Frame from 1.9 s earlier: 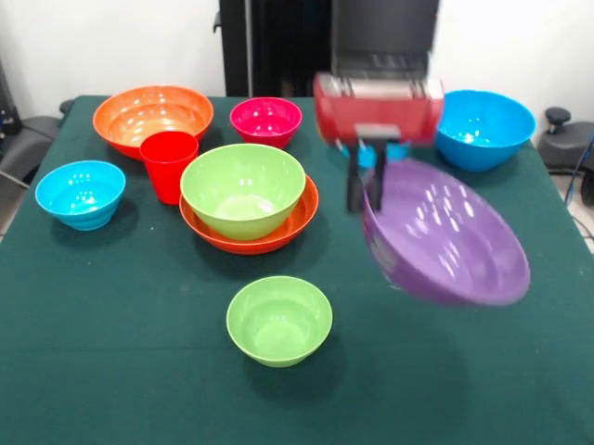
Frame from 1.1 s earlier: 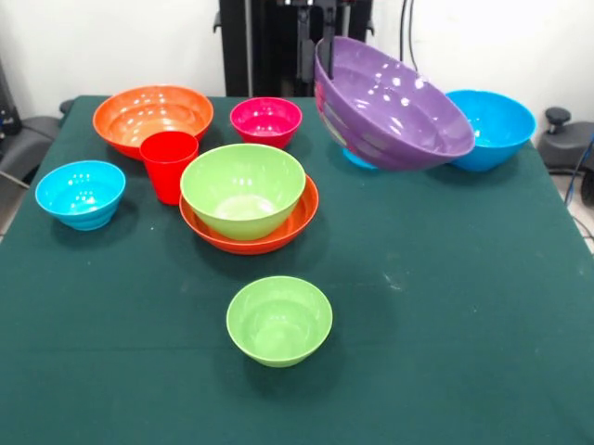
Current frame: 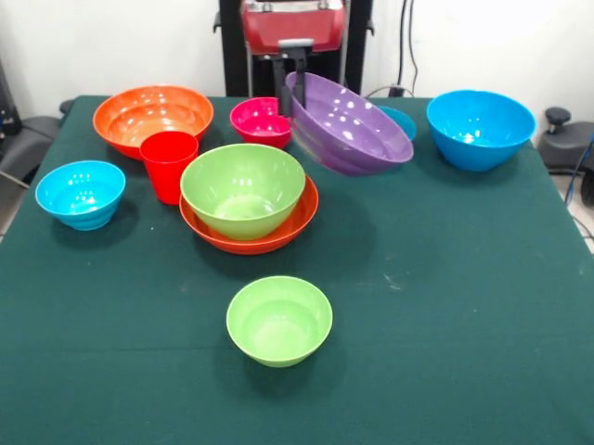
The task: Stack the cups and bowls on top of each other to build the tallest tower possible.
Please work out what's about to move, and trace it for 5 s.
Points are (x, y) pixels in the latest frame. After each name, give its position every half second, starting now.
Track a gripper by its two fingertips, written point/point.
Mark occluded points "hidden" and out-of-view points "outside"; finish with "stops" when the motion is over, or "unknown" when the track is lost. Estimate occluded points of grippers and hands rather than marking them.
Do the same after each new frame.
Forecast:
wide purple bowl: (347, 124) (306, 79) (335, 149) (385, 236) (391, 246) stops
small green bowl: (279, 321) (279, 321) (257, 361) (250, 396) (262, 399) stops
robot gripper: (283, 116)/(301, 111) (229, 70)/(248, 66) (210, 39)/(256, 35) (248, 32)/(319, 26) (336, 51)/(402, 45) (421, 103)/(478, 95) (438, 161)/(488, 150) (412, 192)/(459, 181) (413, 204)/(459, 194) (418, 215)/(465, 204) (402, 231)/(451, 220)

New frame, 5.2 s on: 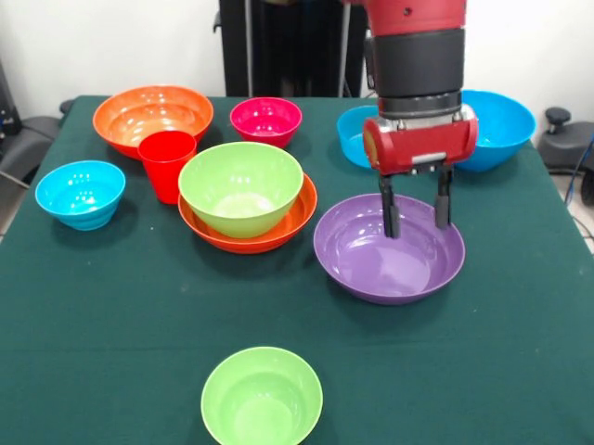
wide purple bowl: (389, 248) (389, 248) (389, 248) (389, 248) (389, 248) (389, 248) (389, 248) (393, 248) (407, 244) stops
robot gripper: (393, 238)/(443, 228) (430, 264)/(477, 252) (437, 273)/(483, 260) (390, 225)/(436, 217) (366, 194)/(413, 189) (364, 206)/(411, 201) (375, 237)/(422, 230) (398, 245)/(442, 236) (403, 244)/(444, 236) (404, 238)/(446, 231) (408, 226)/(451, 220)

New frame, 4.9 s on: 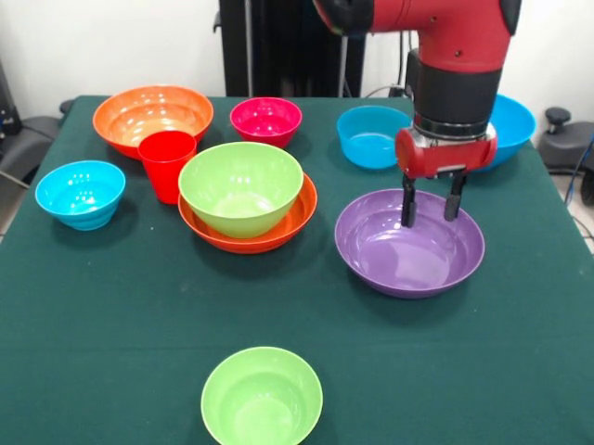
wide purple bowl: (409, 243) (409, 243) (409, 243) (409, 243) (409, 243) (403, 245) (395, 251) (386, 247) (366, 198) (373, 170) (377, 163)
robot gripper: (407, 227)/(450, 221) (411, 224)/(454, 217) (422, 220)/(464, 214) (446, 216)/(486, 210) (443, 239)/(482, 232) (434, 270)/(472, 260) (440, 270)/(465, 261) (442, 246)/(460, 241) (428, 198)/(449, 196) (440, 171)/(462, 169) (446, 160)/(470, 158)

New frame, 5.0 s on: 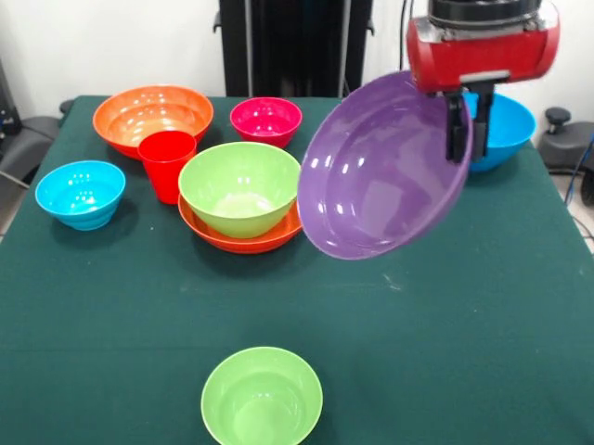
wide purple bowl: (384, 165) (309, 149) (294, 153) (305, 154) (306, 151) (298, 148) (290, 148) (286, 151) (275, 137) (266, 133) (258, 147)
robot gripper: (455, 162)/(479, 159) (368, 142)/(390, 141) (346, 148)/(364, 147) (357, 146)/(374, 144) (357, 142)/(374, 140) (346, 136)/(364, 134) (338, 134)/(356, 133) (332, 136)/(351, 135) (321, 125)/(339, 123) (310, 118)/(330, 115) (298, 121)/(329, 113)

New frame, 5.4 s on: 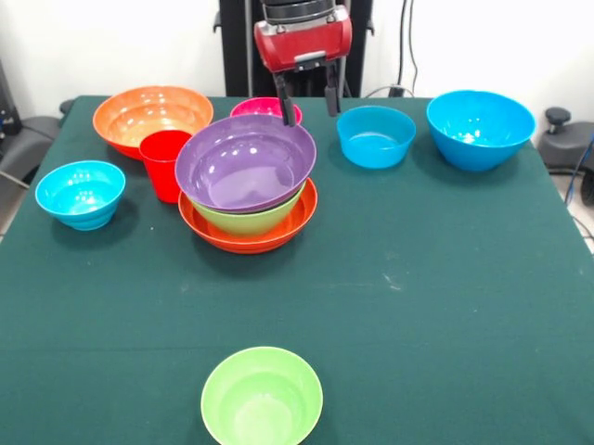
robot gripper: (291, 126)/(334, 116) (312, 134)/(354, 124) (346, 149)/(387, 139) (352, 165)/(392, 156) (344, 168)/(383, 160) (336, 145)/(374, 139) (328, 126)/(365, 122) (321, 130)/(357, 126) (320, 133)/(354, 128) (322, 136)/(356, 131) (330, 147)/(363, 142)

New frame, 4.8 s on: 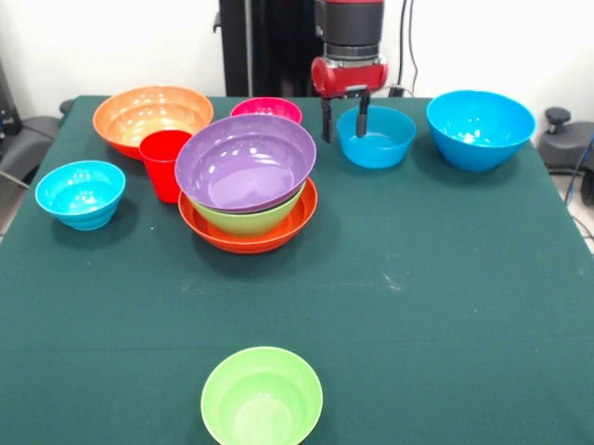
translucent blue bowl: (376, 136) (376, 137) (375, 139) (377, 143) (374, 155) (351, 170) (344, 175) stops
robot gripper: (328, 142)/(360, 136) (331, 152)/(364, 146) (330, 155)/(364, 148) (334, 154)/(359, 150) (334, 148)/(351, 147) (313, 131)/(348, 129) (329, 135)/(368, 132) (338, 142)/(375, 139) (324, 170)/(363, 167) (326, 184)/(366, 181) (337, 182)/(377, 178)

